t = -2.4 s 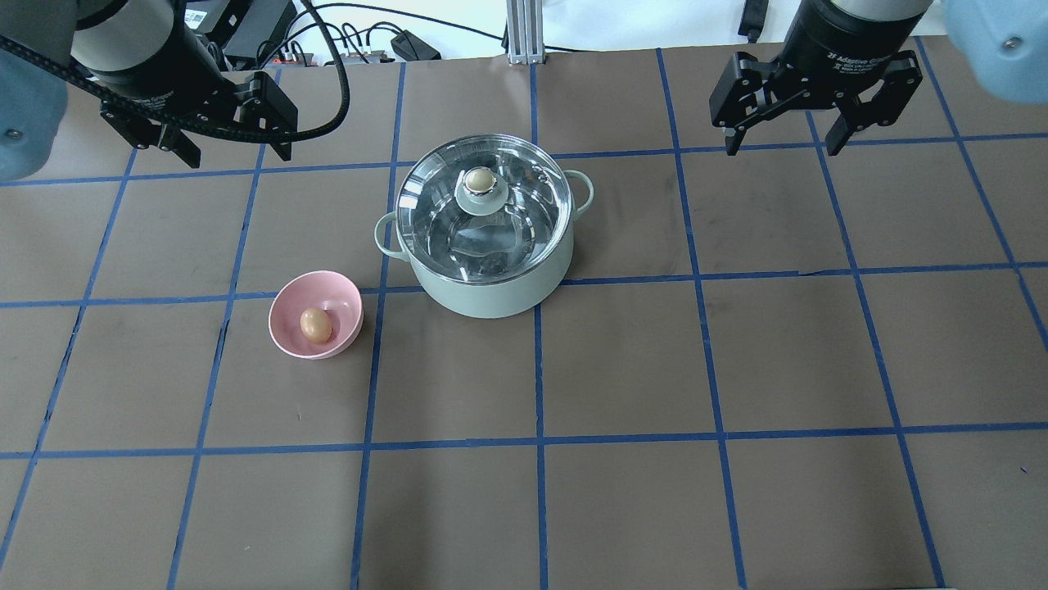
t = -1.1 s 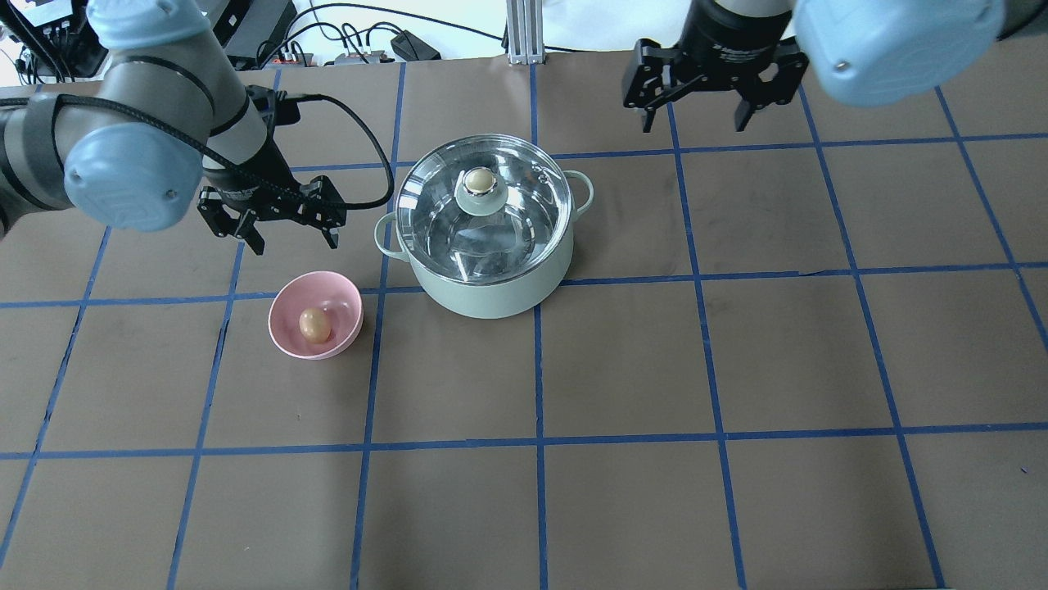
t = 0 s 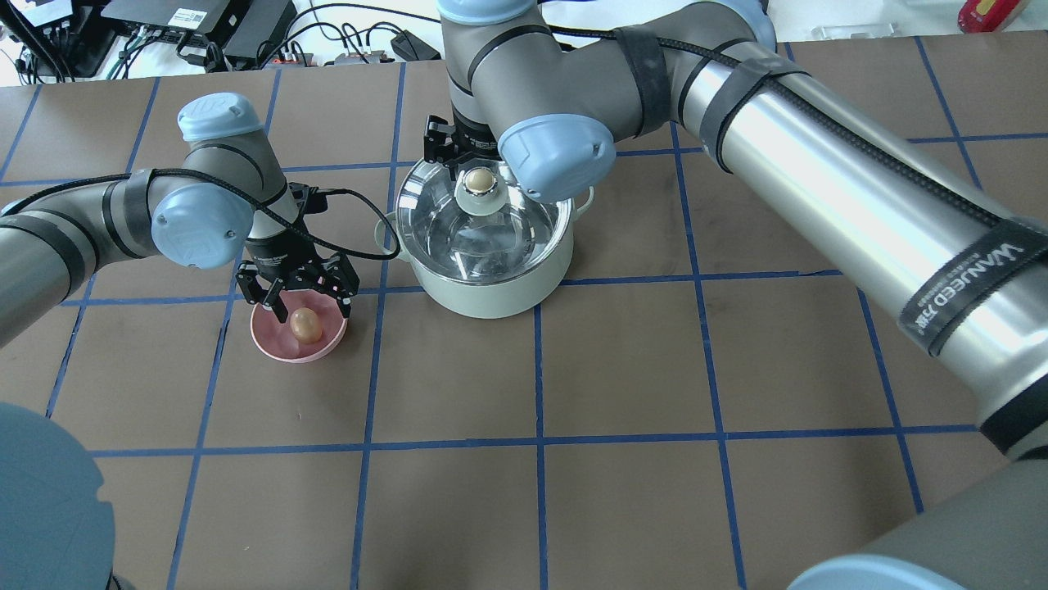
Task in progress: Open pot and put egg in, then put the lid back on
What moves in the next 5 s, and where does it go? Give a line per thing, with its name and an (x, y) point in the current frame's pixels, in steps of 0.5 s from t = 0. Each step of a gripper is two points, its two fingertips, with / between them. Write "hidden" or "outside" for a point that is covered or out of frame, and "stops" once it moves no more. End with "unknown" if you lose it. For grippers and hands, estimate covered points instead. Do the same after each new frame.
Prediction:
glass pot lid: (485, 206) (485, 206) (483, 206) (488, 191) (565, 152) (673, 118) (789, 123) (833, 133) stops
brown egg: (305, 325) (298, 331) (307, 323) (300, 329) (300, 328) (305, 321) (301, 318) (290, 292) (357, 205) (403, 194) (442, 207)
robot's left gripper: (285, 316)/(342, 310) (278, 307)/(337, 300) (277, 318)/(335, 313) (273, 318)/(331, 314) (278, 328)/(334, 324) (281, 330)/(329, 327) (293, 329)/(320, 328) (281, 305)/(309, 303) (336, 220)/(366, 212) (444, 207)/(471, 196) (470, 229)/(496, 219)
robot's right gripper: (456, 178)/(523, 186) (451, 187)/(515, 194) (455, 190)/(507, 195) (462, 182)/(497, 184) (509, 135)/(548, 135) (673, 93)/(716, 90) (795, 103)/(838, 96) (820, 109)/(862, 102) (822, 111)/(864, 104) stops

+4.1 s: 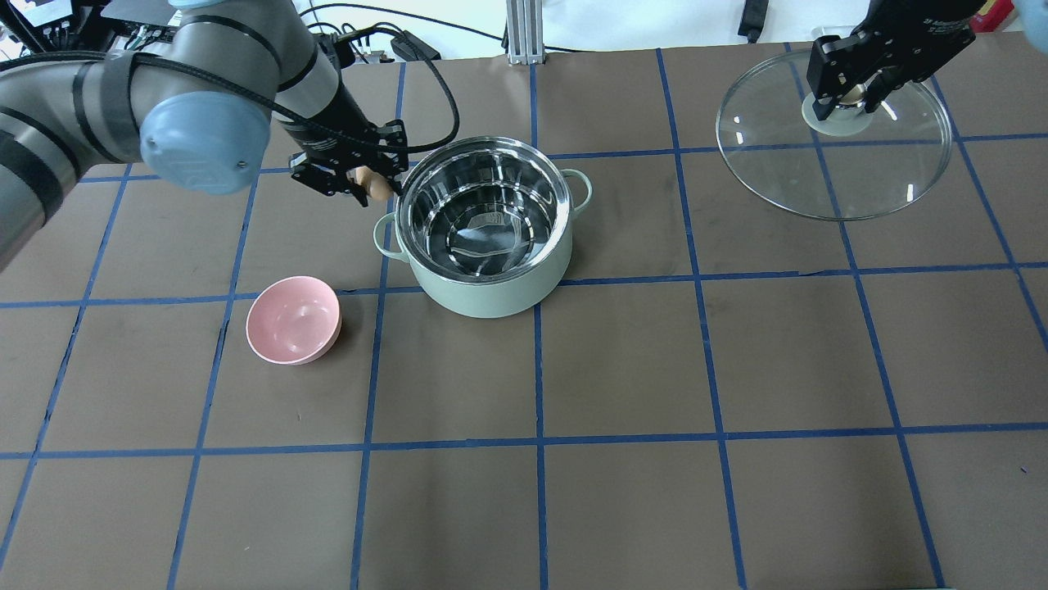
glass pot lid: (833, 134) (834, 135) (835, 137) (835, 138) (779, 136) (671, 139) (570, 166) (504, 195) (493, 204) (479, 214) (473, 215)
brown egg: (373, 184) (413, 197) (452, 211) (491, 225) (511, 238) (526, 249) (532, 244) stops
robot's left gripper: (363, 202)/(393, 192) (458, 214)/(485, 203) (470, 233)/(496, 223) (461, 231)/(502, 215) (424, 220)/(489, 196) (369, 266)/(452, 246) (316, 255)/(402, 247) (221, 225)/(303, 225) stops
robot's right gripper: (822, 111)/(864, 104) (822, 114)/(864, 107) (823, 117)/(865, 109) (823, 116)/(866, 108) (811, 107)/(855, 100) (675, 110)/(718, 112) (569, 133)/(610, 138) (493, 168)/(531, 174) (467, 190)/(503, 195) (455, 202)/(490, 207) (456, 195)/(491, 198)

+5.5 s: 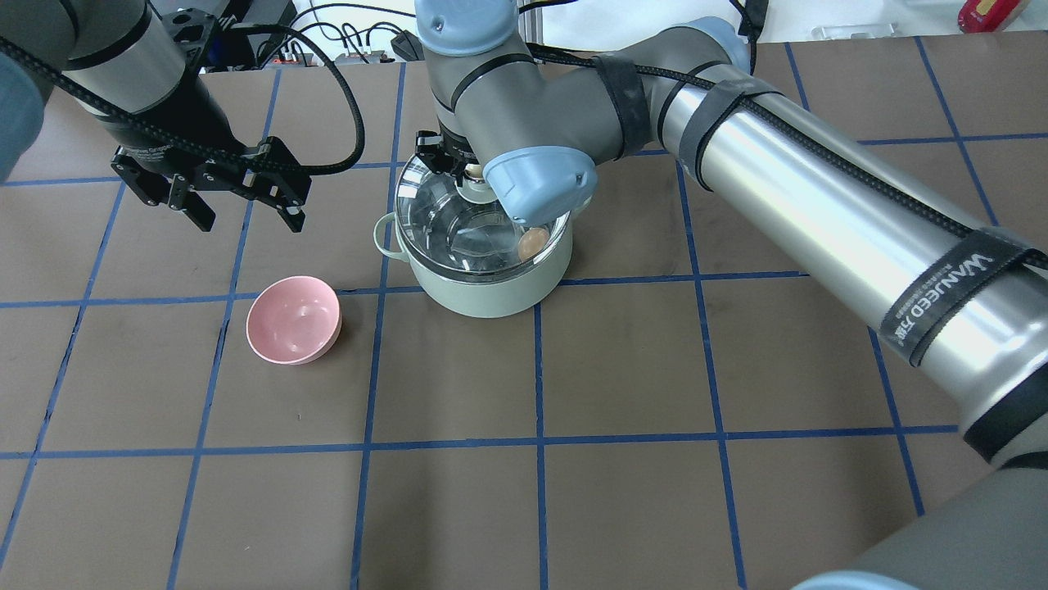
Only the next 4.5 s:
robot's right gripper: (464, 180)/(500, 182) (465, 181)/(501, 183) (464, 182)/(500, 184) (460, 180)/(495, 182) (460, 185)/(496, 187) (462, 188)/(497, 189) (463, 192)/(498, 193) (463, 194)/(499, 195) (454, 180)/(523, 182) (597, 129)/(678, 130)

